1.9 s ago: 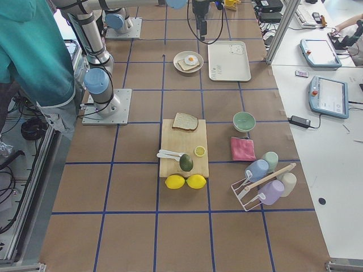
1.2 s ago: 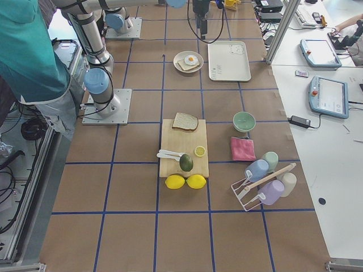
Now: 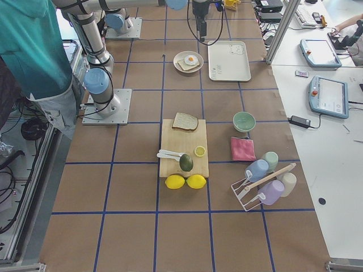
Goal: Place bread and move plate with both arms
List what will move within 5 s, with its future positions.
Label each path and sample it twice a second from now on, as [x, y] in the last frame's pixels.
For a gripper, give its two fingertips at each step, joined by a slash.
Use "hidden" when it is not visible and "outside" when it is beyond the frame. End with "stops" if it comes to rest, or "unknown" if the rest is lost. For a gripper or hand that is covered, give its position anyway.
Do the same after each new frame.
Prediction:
plain bread slice: [185, 121] [185, 121] [185, 121] [185, 121] [185, 121] [185, 121] [185, 121] [185, 121] [185, 121] [185, 121] [189, 115]
right gripper: [202, 42]/[202, 39] [202, 47]/[202, 43] [201, 52]/[201, 48] [200, 57]/[200, 53] [198, 68]/[198, 64] [191, 88]/[191, 84] [185, 108]/[185, 103] [185, 113]/[185, 108] [185, 117]/[185, 112] [185, 121]/[185, 116] [189, 114]/[189, 109]

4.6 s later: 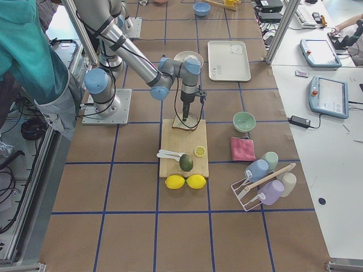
plain bread slice: [185, 121] [190, 115] [195, 108] [199, 97] [197, 72] [195, 55] [193, 56] [192, 58] [191, 60] stops
right gripper: [185, 121]/[185, 116] [189, 113]/[189, 109] [194, 104]/[194, 101] [196, 92]/[196, 89] [194, 66]/[194, 64] [192, 49]/[192, 47] [190, 50]/[190, 48] [189, 53]/[188, 50] [189, 54]/[189, 51] [191, 54]/[191, 50] [193, 53]/[192, 49]

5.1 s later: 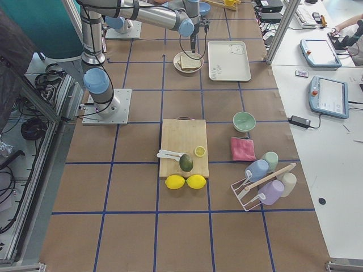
plain bread slice: [191, 61] [191, 61] [191, 61] [191, 61] [191, 61] [193, 60] [198, 57] [202, 54] [210, 53] [221, 53] [226, 54]
round cream plate: [188, 62] [188, 62] [188, 62] [188, 62] [188, 62] [191, 60] [195, 57] [200, 55] [208, 53] [219, 54] [223, 55]
bread slice with egg topping: [188, 63] [188, 63] [188, 63] [188, 63] [188, 63] [191, 62] [195, 59] [200, 56] [208, 55] [219, 55] [223, 56]
right gripper: [193, 53]/[193, 49] [200, 49]/[199, 46] [206, 46]/[206, 42] [209, 42]/[209, 39] stops
left gripper: outside outside [181, 31]/[185, 38] [180, 37]/[184, 43] [178, 48]/[181, 53] [180, 52]/[183, 55] [185, 49]/[188, 51] [191, 46]/[192, 48] [199, 45]/[201, 46] [211, 45]/[212, 47] [215, 43]/[217, 46]

